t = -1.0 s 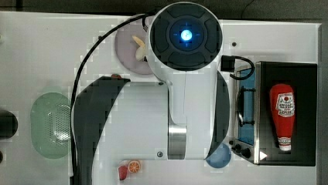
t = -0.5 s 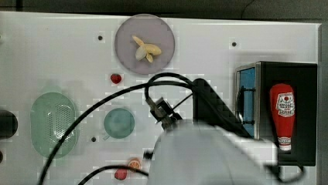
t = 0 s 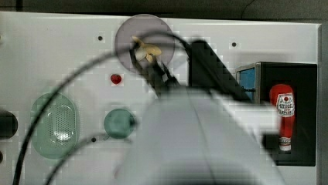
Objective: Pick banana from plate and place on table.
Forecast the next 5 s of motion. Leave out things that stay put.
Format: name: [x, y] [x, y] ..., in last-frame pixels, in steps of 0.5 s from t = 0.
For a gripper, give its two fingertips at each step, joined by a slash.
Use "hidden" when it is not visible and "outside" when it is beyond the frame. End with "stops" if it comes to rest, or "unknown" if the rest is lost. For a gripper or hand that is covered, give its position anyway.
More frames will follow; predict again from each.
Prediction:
gripper: [193, 111]/[163, 73] [157, 72]/[135, 49] [158, 63]/[142, 43] [157, 53]/[146, 32] [150, 65]/[141, 47] [143, 60]/[134, 44] [142, 52]/[139, 45] [145, 53]/[142, 46] [153, 48]/[148, 37] [166, 72]/[161, 57] [175, 101]/[172, 91]

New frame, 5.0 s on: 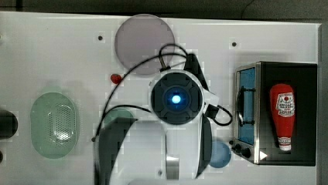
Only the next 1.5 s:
gripper: [176, 98]/[172, 87] [177, 128]/[174, 119] [176, 121]/[167, 101] [178, 116]/[168, 93]

